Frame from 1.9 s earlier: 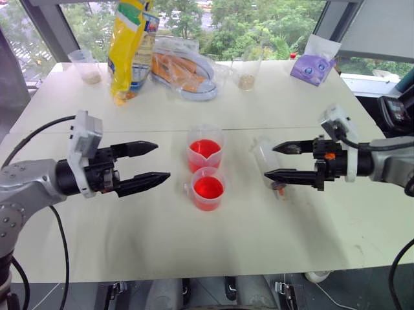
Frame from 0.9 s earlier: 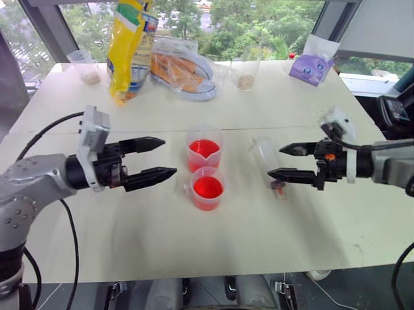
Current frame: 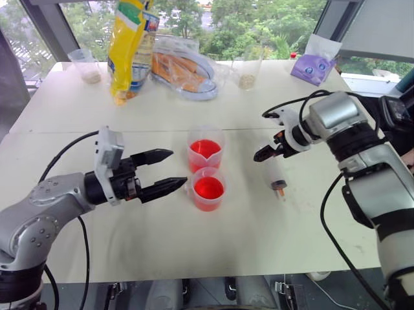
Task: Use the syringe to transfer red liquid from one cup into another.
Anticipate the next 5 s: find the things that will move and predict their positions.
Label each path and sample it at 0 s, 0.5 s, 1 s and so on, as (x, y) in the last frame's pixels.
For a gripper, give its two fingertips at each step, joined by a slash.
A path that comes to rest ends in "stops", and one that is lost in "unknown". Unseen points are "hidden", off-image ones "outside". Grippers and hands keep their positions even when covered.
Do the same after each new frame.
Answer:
clear plastic syringe: (268, 163) (273, 163) (264, 145) (238, 102) (213, 80) (204, 121) (203, 130) (203, 132) (204, 131) (205, 125) (205, 124)
left gripper: (174, 152)/(188, 178) (173, 151)/(189, 177) (168, 145)/(184, 171) (159, 130)/(174, 156) (152, 115)/(166, 141) (164, 100)/(180, 125) (189, 93)/(206, 116) (196, 98)/(206, 110) (198, 102)/(202, 106) (199, 96)/(203, 100) (199, 93)/(203, 97)
right gripper: (259, 150)/(254, 160) (269, 152)/(258, 160) (263, 134)/(249, 142) (239, 87)/(223, 95) (215, 65)/(199, 75) (206, 111)/(191, 123) (204, 119)/(190, 132) (205, 122)/(190, 134) (205, 121)/(191, 134) (206, 118)/(192, 131) (206, 118)/(193, 130)

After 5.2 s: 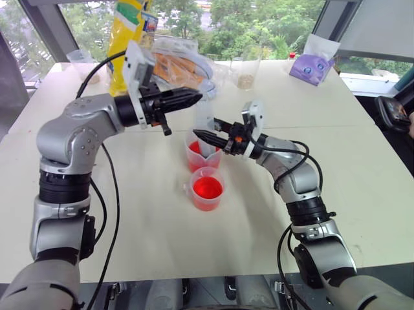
clear plastic syringe: (205, 123) (205, 122) (202, 121) (200, 115) (204, 99) (209, 131) (208, 133) (208, 135) (207, 137) (205, 136) (205, 134)
left gripper: (199, 92)/(203, 96) (199, 89)/(203, 93) (190, 85)/(201, 98) (175, 81)/(194, 105) (156, 82)/(173, 105) (164, 81)/(179, 106) (193, 92)/(202, 118) (202, 98)/(209, 106) (200, 102)/(206, 109) (196, 100)/(202, 107) (190, 96)/(197, 109)
right gripper: (206, 118)/(193, 130) (206, 118)/(193, 130) (203, 118)/(189, 130) (200, 110)/(186, 124) (204, 91)/(189, 105) (209, 126)/(196, 143) (208, 131)/(195, 147) (207, 133)/(194, 149) (205, 132)/(192, 149) (201, 125)/(189, 141) (203, 121)/(190, 136)

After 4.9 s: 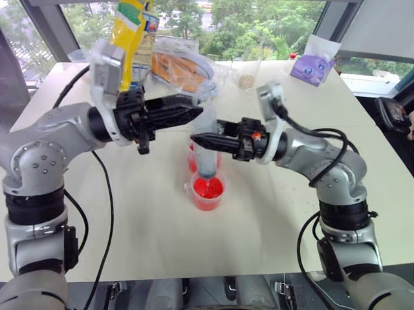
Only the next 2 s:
clear plastic syringe: (205, 134) (207, 131) (229, 139) (262, 155) (272, 161)
left gripper: (197, 99)/(204, 109) (160, 86)/(172, 106) (152, 104)/(166, 126) (160, 130)/(174, 155) (163, 141)/(178, 168)
right gripper: (202, 122)/(190, 137) (206, 117)/(192, 131) (227, 124)/(214, 135) (258, 139)/(248, 146) (264, 147)/(254, 152)

